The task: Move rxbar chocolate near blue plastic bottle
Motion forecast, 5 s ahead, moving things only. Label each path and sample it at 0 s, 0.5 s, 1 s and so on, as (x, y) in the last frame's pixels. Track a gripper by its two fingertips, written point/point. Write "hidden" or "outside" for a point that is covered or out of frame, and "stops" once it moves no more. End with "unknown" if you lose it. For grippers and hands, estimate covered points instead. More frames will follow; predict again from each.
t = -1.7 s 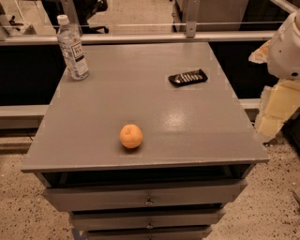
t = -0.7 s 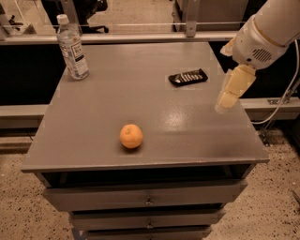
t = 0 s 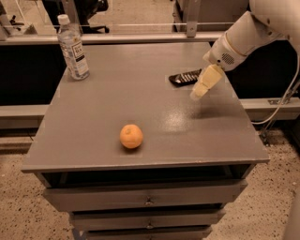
black chocolate bar: (188, 78) (188, 78) (187, 79) (184, 81) (179, 84) (177, 87) stops
robot gripper: (194, 97)/(203, 58) (189, 94)/(202, 60) (187, 90)/(197, 65) (186, 86)/(191, 73) (189, 82)/(189, 75) (191, 77)/(188, 73) (191, 73)/(187, 68) (189, 77)/(187, 68) (186, 87)/(188, 67) (181, 93)/(186, 68) (177, 99)/(183, 70)

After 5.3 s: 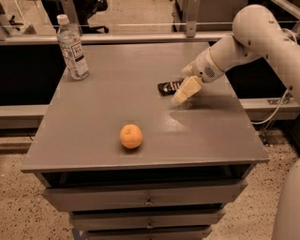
black chocolate bar: (178, 87) (177, 88) (177, 87) (176, 82) (172, 69) (166, 69) (143, 70) (120, 71) (107, 73) (107, 73) (109, 74)
robot gripper: (174, 103)/(181, 72) (174, 99)/(179, 77) (175, 94)/(178, 79) (175, 88)/(176, 75) (171, 75)/(173, 60) (165, 75)/(167, 60) (142, 75)/(145, 60) (118, 77)/(122, 63) (105, 78)/(109, 65) stops

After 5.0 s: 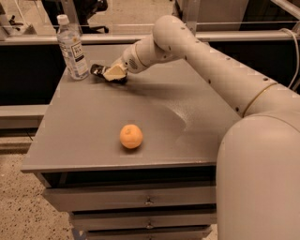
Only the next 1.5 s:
robot gripper: (106, 78)/(111, 66) (105, 83)/(118, 59) (110, 85)/(130, 51) (135, 79)/(158, 40)

